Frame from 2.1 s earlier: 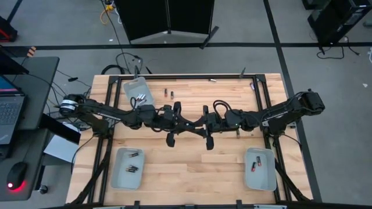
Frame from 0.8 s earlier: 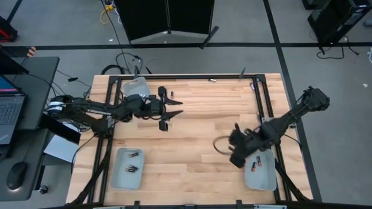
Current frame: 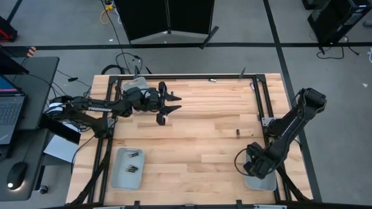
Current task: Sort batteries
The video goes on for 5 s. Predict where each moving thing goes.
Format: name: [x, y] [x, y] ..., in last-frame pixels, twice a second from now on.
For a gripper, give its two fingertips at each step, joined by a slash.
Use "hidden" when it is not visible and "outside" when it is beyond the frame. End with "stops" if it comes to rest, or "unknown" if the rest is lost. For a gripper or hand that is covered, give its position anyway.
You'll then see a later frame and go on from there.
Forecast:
black and copper battery: [238, 134] [238, 134] [238, 134] hidden hidden hidden [196, 128] stops
robot's left gripper: [182, 99]/[181, 106] [182, 99]/[181, 106] [182, 99]/[181, 106] [182, 102]/[181, 109] [182, 104]/[181, 110] [172, 112]/[171, 119] [168, 112]/[166, 118] [188, 121]/[187, 128] [196, 124]/[194, 133] [200, 129]/[198, 134] [197, 129]/[196, 131]
robot's right gripper: [258, 165]/[260, 164] [258, 166]/[263, 162] [248, 147]/[251, 145] [238, 133]/[241, 131] [237, 138]/[241, 137] [236, 137]/[238, 136] [201, 134]/[201, 132] [195, 131]/[196, 129] stops

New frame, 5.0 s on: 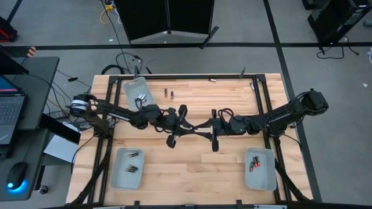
black and copper battery: [195, 128] [166, 139] hidden hidden hidden hidden [136, 164] stops
silver battery: [213, 80] [213, 80] [213, 80] [213, 80] [213, 80] [213, 80] hidden hidden hidden [211, 84] [201, 91]
robot's left gripper: [197, 129]/[196, 131] [168, 138]/[168, 141] [139, 158]/[139, 160] [136, 163]/[136, 165] [135, 163]/[135, 167] [153, 164]/[153, 166] [174, 155]/[174, 155] [176, 148]/[176, 149] [176, 148]/[176, 149] [181, 143]/[181, 144] [186, 132]/[186, 132]
robot's right gripper: [195, 133]/[195, 127] [196, 131]/[197, 125] [197, 129]/[198, 122] [197, 128]/[197, 122] [197, 126]/[198, 120] [203, 106]/[206, 101] [212, 91]/[214, 86] [213, 85]/[215, 80] [214, 85]/[216, 81] [214, 90]/[215, 89] [203, 96]/[203, 95]

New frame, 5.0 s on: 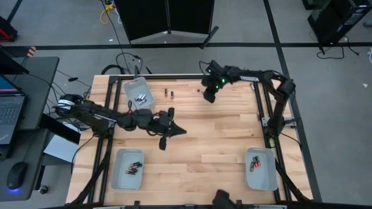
silver battery: [201, 91] [197, 103] [193, 112] [193, 115] [193, 117] [193, 119] [193, 119] [193, 120] [193, 120] [190, 115] hidden
robot's left gripper: [186, 132]/[186, 132] [187, 118]/[187, 119] [187, 114]/[187, 118] [192, 114]/[192, 120] [191, 112]/[192, 118] [192, 117]/[191, 122] [192, 116]/[191, 122] [195, 117]/[195, 122] [195, 118]/[195, 120] [194, 115]/[194, 117] [160, 102]/[161, 104]
robot's right gripper: [203, 96]/[203, 95] [195, 106]/[196, 104] [193, 116]/[193, 114] [192, 118]/[192, 116] [192, 120]/[192, 118] [192, 121]/[192, 120] [192, 121]/[192, 119] [192, 122]/[192, 120] [192, 122]/[192, 120] [192, 122]/[192, 116] [192, 124]/[193, 117]

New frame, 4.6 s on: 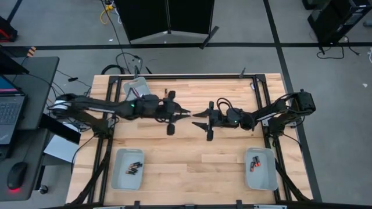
robot's left gripper: [190, 113]/[190, 115] [154, 99]/[155, 101] [143, 90]/[144, 91] [141, 92]/[142, 94] [143, 86]/[146, 90] [164, 95]/[166, 97] [170, 95]/[174, 97] [171, 94]/[177, 96] [170, 95]/[175, 97] [171, 96]/[173, 97] [179, 98]/[180, 99]
robot's right gripper: [192, 123]/[192, 116] [192, 124]/[193, 117] [192, 125]/[193, 118] [193, 124]/[193, 118] [193, 124]/[194, 118] [198, 119]/[200, 113] stops

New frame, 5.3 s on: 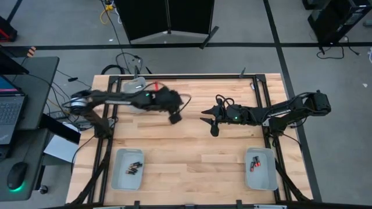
grey plastic tray: [261, 169] [261, 169] [261, 169] [261, 169] [261, 169] [261, 169] [261, 169] [253, 169] [235, 175] [229, 174] [229, 171]
robot's left gripper: [177, 105]/[178, 106] [150, 144]/[150, 146] [130, 163]/[131, 164] [128, 160]/[128, 162] [128, 158]/[129, 164] [149, 157]/[149, 158] [166, 141]/[166, 141] [173, 131]/[173, 131] stops
robot's right gripper: [200, 118]/[201, 113] [200, 119]/[202, 113] [200, 121]/[201, 117] [201, 121]/[201, 121] [205, 126]/[205, 126] [240, 157]/[240, 156] [250, 162]/[250, 162] [239, 164]/[239, 164] [221, 166]/[221, 166] [228, 158]/[228, 158] [225, 149]/[225, 149]

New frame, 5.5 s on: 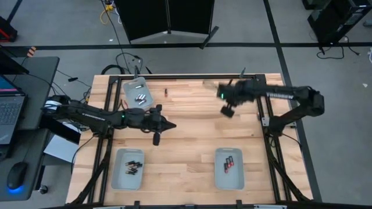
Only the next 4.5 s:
robot's right gripper: [230, 101]/[231, 101] [244, 85]/[245, 85] [244, 85]/[247, 83] [248, 82]/[249, 81] [252, 84]/[253, 83] [252, 85]/[253, 85] [249, 86]/[249, 86] [251, 79]/[251, 79] [253, 85]/[253, 84] [253, 87]/[253, 87]

